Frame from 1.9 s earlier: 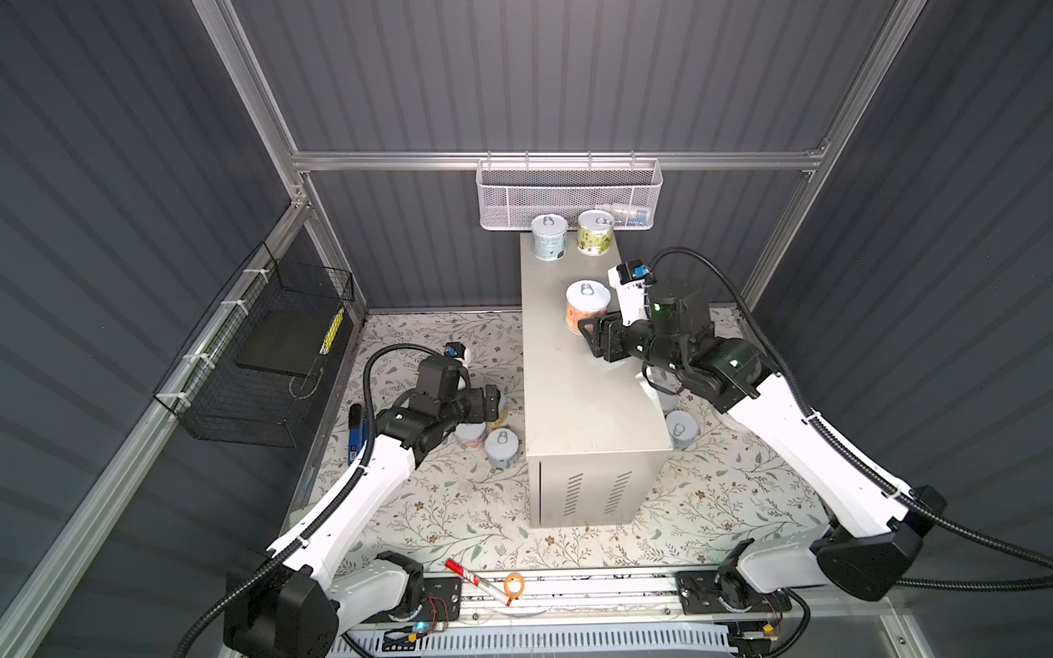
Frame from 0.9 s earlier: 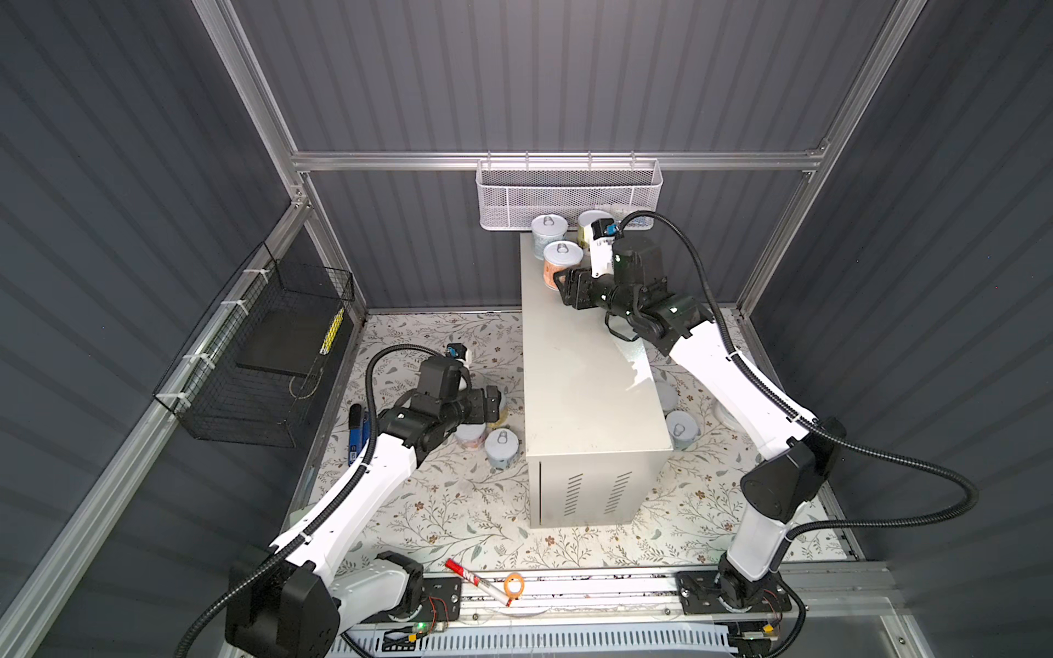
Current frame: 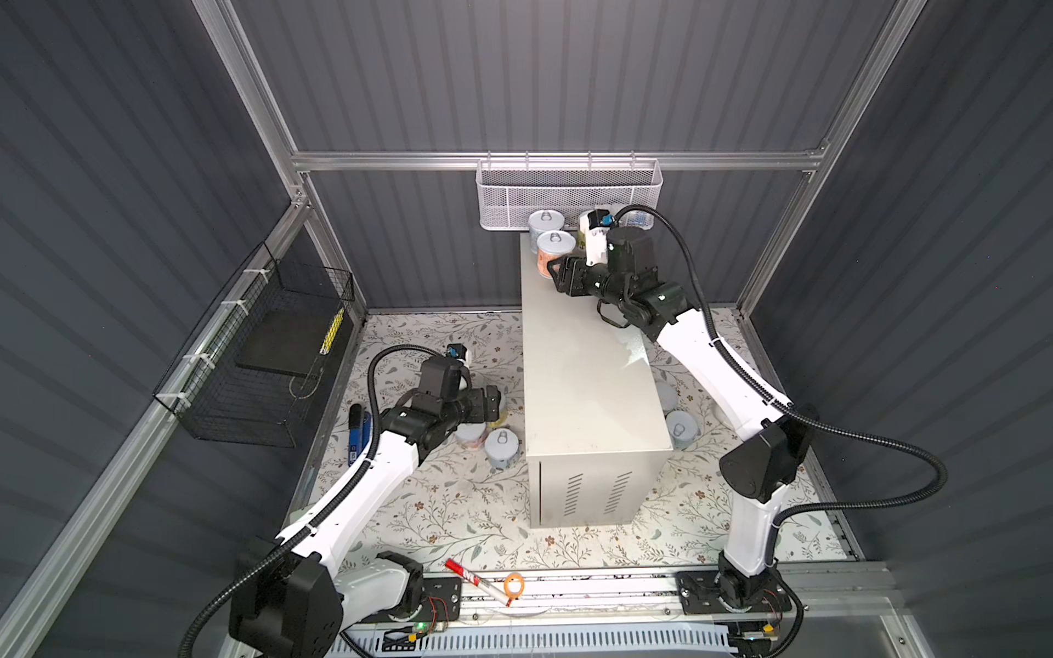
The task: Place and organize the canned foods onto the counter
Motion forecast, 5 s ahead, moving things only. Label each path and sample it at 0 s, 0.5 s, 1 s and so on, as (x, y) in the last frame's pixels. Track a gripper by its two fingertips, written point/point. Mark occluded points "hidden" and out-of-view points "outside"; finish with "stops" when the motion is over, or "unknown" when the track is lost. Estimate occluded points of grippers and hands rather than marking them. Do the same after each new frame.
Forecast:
robot's left gripper: (459, 395)/(498, 395) (457, 396)/(498, 395) (461, 401)/(500, 397) (470, 411)/(507, 409) (482, 429)/(518, 429) (484, 426)/(520, 425) stops
robot's right gripper: (547, 265)/(571, 265) (571, 264)/(600, 264) (702, 325)/(748, 332) (670, 411)/(708, 424) (648, 431)/(682, 446) (640, 433)/(673, 447) (638, 436)/(670, 449) (633, 426)/(664, 439) (637, 430)/(667, 441) stops

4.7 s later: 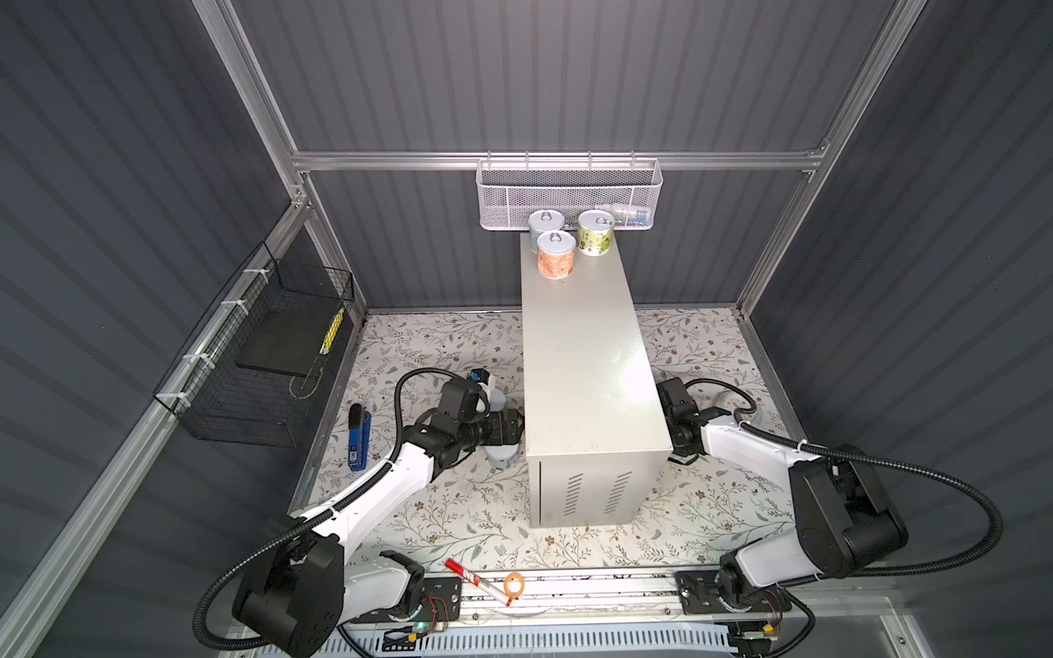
yellow-label can: hidden hidden (680, 424) (700, 366) (653, 333) (621, 330) (619, 328) (616, 325) (615, 321) (615, 318) (612, 307)
robot's left gripper: (490, 422)/(525, 422) (492, 424)/(527, 424) (484, 414)/(521, 414) (469, 396)/(507, 396) stops
robot's right gripper: (636, 431)/(666, 441) (640, 444)/(671, 453) (674, 412)/(709, 420) (704, 340)/(745, 342) (637, 309)/(675, 303) (603, 322)/(640, 313) (593, 317)/(628, 308) (587, 310)/(627, 303) (598, 298)/(640, 289) (617, 346)/(649, 338) (606, 327)/(633, 322)

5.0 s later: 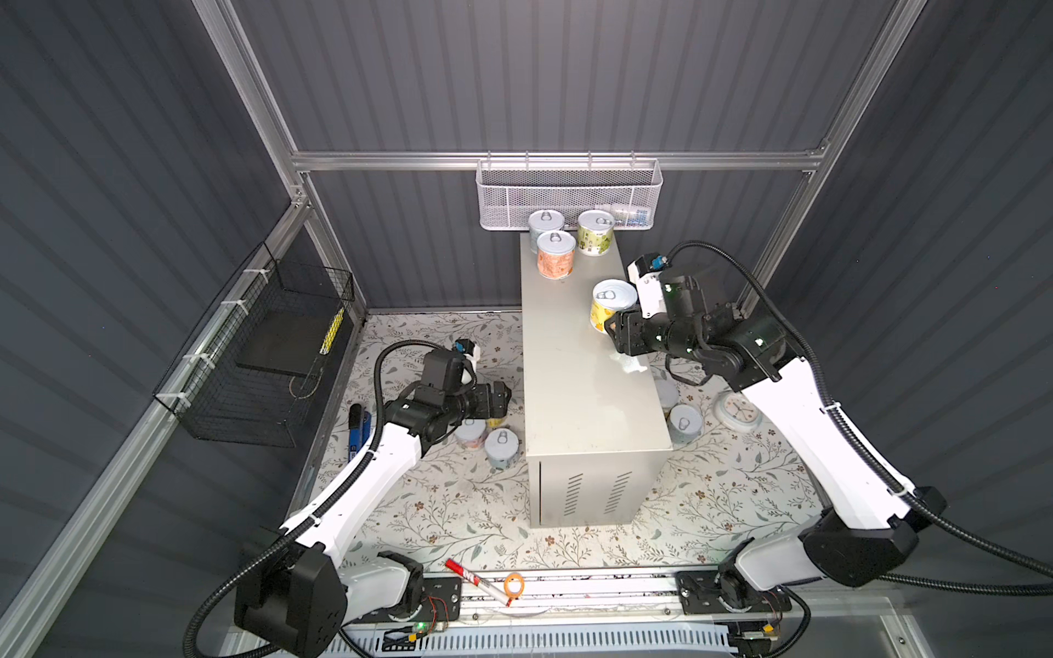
yellow-label can: (612, 306) (602, 278) (599, 263) (594, 258) (591, 255) stops
robot's left gripper: (472, 393)/(510, 393) (472, 393)/(510, 393) (472, 393)/(510, 393) (472, 391)/(510, 391) (472, 391)/(510, 392) (471, 391)/(510, 392) (463, 373)/(502, 371) (463, 352)/(502, 349) (460, 328)/(500, 325) (462, 335)/(501, 331) (462, 337)/(501, 334)
robot's right gripper: (606, 325)/(632, 320) (593, 294)/(620, 292) (589, 276)/(615, 275) (584, 272)/(609, 271) (578, 274)/(602, 273) (582, 271)/(609, 271) (603, 263)/(629, 266) (625, 249)/(650, 254) (626, 234)/(647, 241) (608, 223)/(628, 230) (613, 234)/(634, 241)

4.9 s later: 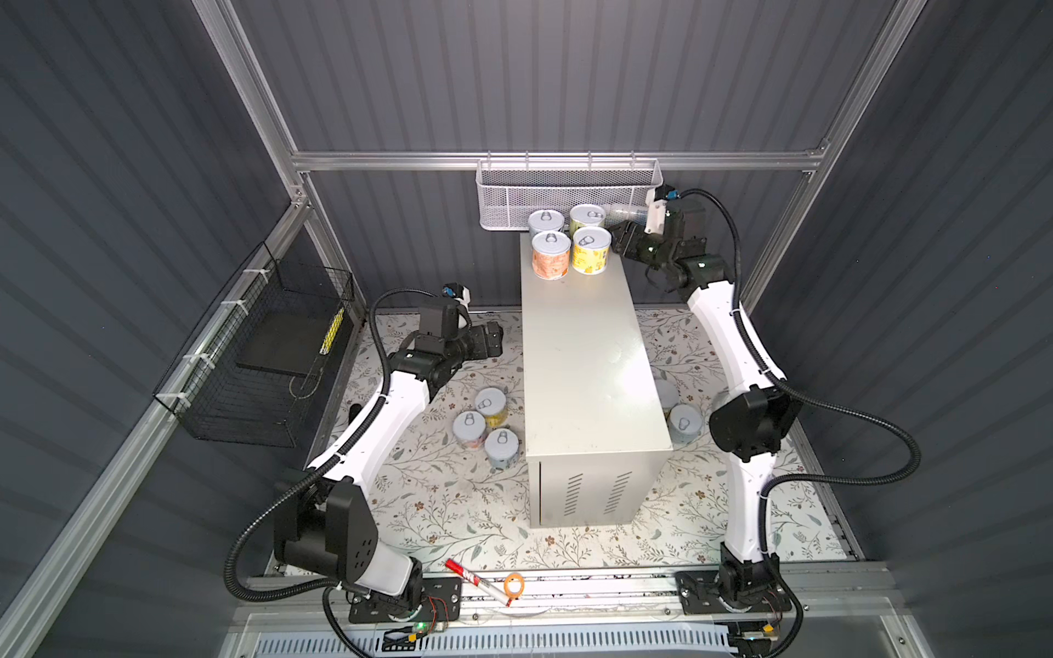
light blue can: (683, 424) (683, 424) (683, 424) (683, 424) (682, 424) (680, 424) (677, 424) (677, 423) (680, 423) (687, 413) (716, 347)
robot's left gripper: (463, 335)/(501, 331) (453, 371)/(492, 368) (452, 410)/(491, 406) (460, 418)/(498, 413) (461, 417)/(498, 413) (462, 416)/(500, 411) (464, 415)/(501, 411) (465, 412)/(502, 408) (465, 411)/(502, 407) (464, 403)/(502, 400) (464, 390)/(502, 388)
robot's right gripper: (607, 230)/(628, 237) (669, 273)/(702, 283) (676, 392)/(713, 405) (674, 425)/(711, 436) (670, 424)/(707, 434) (666, 414)/(701, 424) (662, 421)/(697, 429) (656, 419)/(688, 428) (660, 427)/(689, 435) (677, 406)/(708, 415) (704, 338)/(738, 344)

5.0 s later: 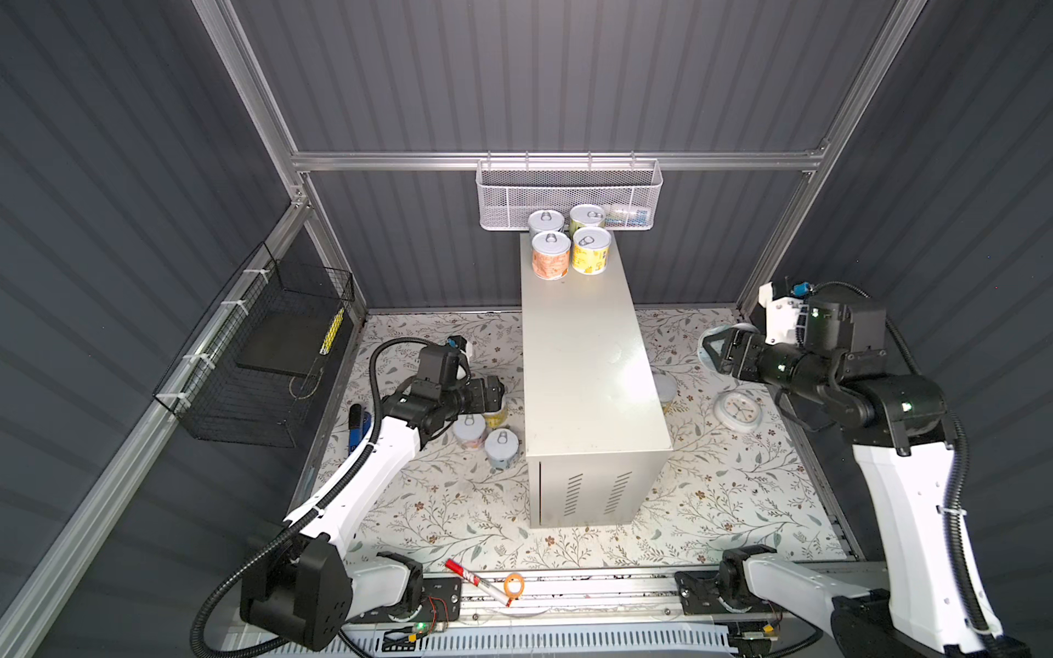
light blue can: (717, 350) (684, 325) (636, 334) (617, 337) (615, 337) (615, 337) (615, 334) (615, 334) (611, 330) (596, 319) (574, 299)
robot's right gripper: (705, 342)/(739, 348) (662, 303)/(695, 302) (607, 333)/(640, 325) (598, 337)/(632, 326) (591, 337)/(629, 325) (589, 321)/(629, 309) (618, 334)/(652, 324) (610, 358)/(640, 349) (603, 346)/(633, 337) (584, 332)/(613, 322) (561, 310)/(591, 300)

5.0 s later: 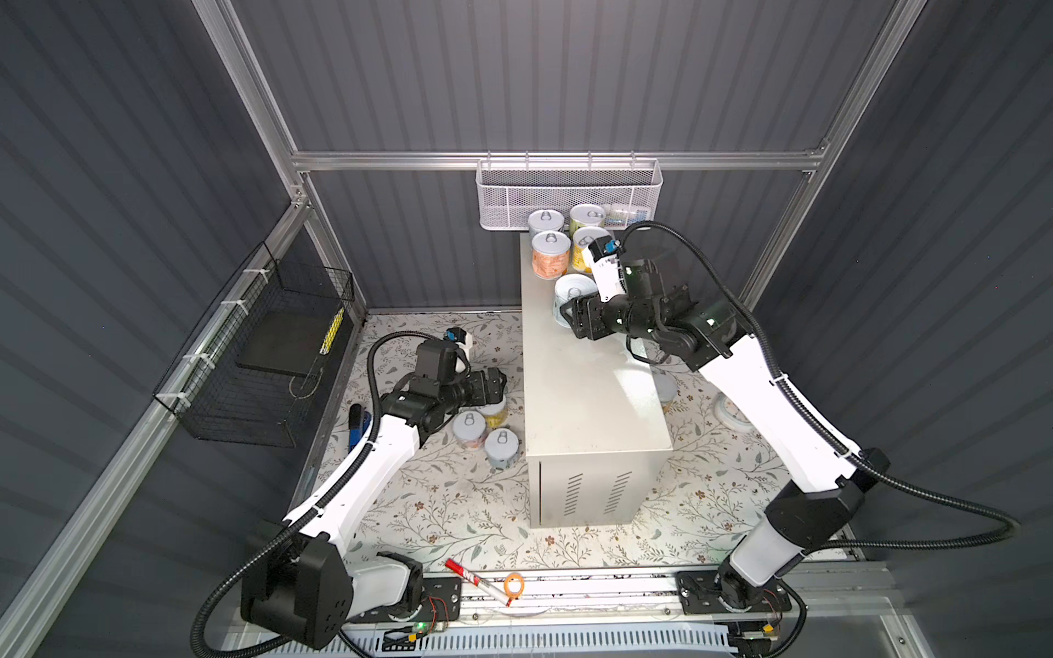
light blue can: (574, 299) (564, 286) (560, 281) stops
robot's left gripper: (466, 381)/(504, 379) (466, 381)/(504, 379) (466, 380)/(505, 378) (466, 382)/(504, 379) (469, 394)/(506, 391) (463, 403)/(503, 401) (448, 439)/(490, 433) (463, 454)/(502, 448) (480, 457)/(519, 454) (482, 455)/(520, 453) (487, 449)/(523, 448)
robot's right gripper: (561, 310)/(591, 300) (552, 295)/(580, 287) (547, 289)/(575, 283) (553, 294)/(582, 287) (652, 323)/(687, 320) (672, 379)/(709, 386) (656, 393)/(689, 403) (653, 392)/(687, 401) stops

